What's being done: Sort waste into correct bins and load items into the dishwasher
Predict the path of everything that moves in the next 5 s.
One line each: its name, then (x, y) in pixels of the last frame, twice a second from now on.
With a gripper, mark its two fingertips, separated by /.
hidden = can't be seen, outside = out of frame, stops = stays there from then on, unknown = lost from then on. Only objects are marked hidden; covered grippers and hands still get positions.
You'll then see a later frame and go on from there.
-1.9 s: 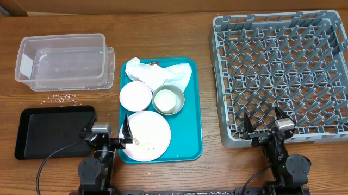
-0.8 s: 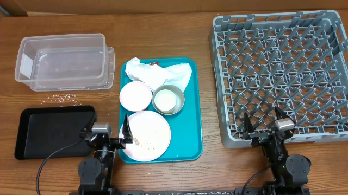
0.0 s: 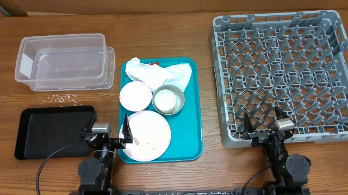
robot's left gripper: (97, 114)/(126, 114) (97, 114)/(126, 114) (97, 114)/(126, 114) (97, 114)/(126, 114) (97, 114)/(126, 114) (95, 112)/(125, 113) (91, 103)/(127, 111) (94, 51)/(127, 62) (105, 60)/(134, 65) (121, 57)/(147, 58) (119, 59)/(146, 55)

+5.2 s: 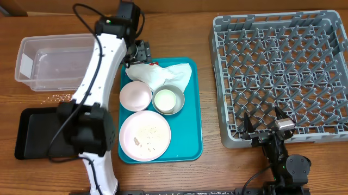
crumpled white napkin: (147, 73) (148, 74) (151, 75) (143, 69) (111, 66) (78, 65) (80, 64) (82, 64) stops
robot's left gripper: (122, 64)/(144, 60) (133, 75)/(146, 73) (138, 77)/(138, 77) (130, 58)/(130, 58) (70, 33)/(70, 33) (45, 52)/(63, 31) (105, 37)/(118, 30) (157, 60)/(170, 60) (145, 67)/(158, 67) (157, 69)/(169, 69) (161, 69)/(161, 69)

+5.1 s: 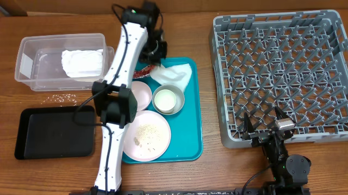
crumpled white napkin: (173, 76) (106, 39) (70, 56) (62, 68) stops
red wrapper: (144, 71) (144, 71) (144, 71) (144, 71) (144, 71) (144, 71) (144, 71) (144, 72) (144, 74) (121, 46) (75, 53)
robot's left gripper: (159, 62)/(159, 62) (88, 25)/(88, 25) (56, 44)/(58, 42) (72, 49)/(90, 35) (138, 49)/(159, 49) (142, 74)/(167, 78) (142, 71)/(165, 74) (145, 75)/(161, 78) (152, 72)/(152, 72) (123, 29)/(124, 29) (61, 49)/(70, 35)

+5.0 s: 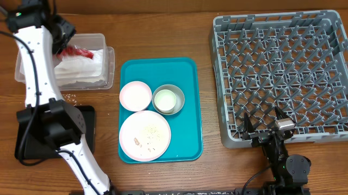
red wrapper: (75, 53) (89, 70) stops
robot's left gripper: (61, 49)/(70, 35) (71, 50)/(83, 35) (145, 46)/(151, 46) (155, 72)/(161, 72) (128, 76)/(138, 75) (144, 76)/(151, 75) (164, 78)/(171, 78) (161, 67)/(168, 67) (76, 36)/(106, 25) (58, 53)/(89, 38) (92, 78)/(120, 67)

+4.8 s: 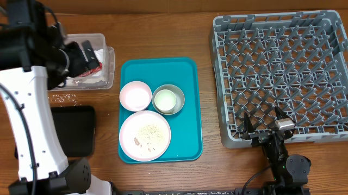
robot's left gripper: (69, 76)/(99, 62) (107, 72)/(135, 64) (99, 63)/(129, 57) (51, 72)/(77, 52) (39, 81)/(58, 55) (39, 79)/(57, 53) (39, 78)/(57, 53) (38, 77)/(56, 51) (20, 85)/(36, 57) (16, 87)/(32, 59) (16, 87)/(32, 59)
robot's right gripper: (245, 113)/(275, 107) (245, 113)/(275, 107) (245, 113)/(275, 107) (245, 113)/(275, 107) (245, 113)/(275, 107) (246, 110)/(277, 102) (257, 125)/(297, 110) (238, 90)/(270, 59) (201, 77)/(195, 50) (159, 62)/(179, 53) (145, 85)/(170, 78)

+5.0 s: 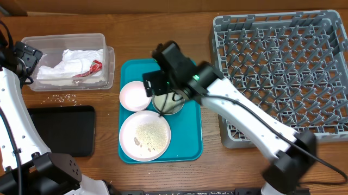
white cup: (165, 100) (165, 100) (165, 100) hidden hidden hidden hidden (264, 45) (264, 54) (272, 54) (268, 49)
robot's right gripper: (145, 85)/(170, 78) (134, 98)/(155, 91) (143, 101)/(160, 99) (152, 101)/(162, 99) (150, 104)/(158, 103) (158, 104)/(158, 104) (169, 76)/(170, 76) (253, 36)/(253, 36) (266, 50)/(266, 50) (280, 47)/(280, 47) (273, 46)/(273, 46)

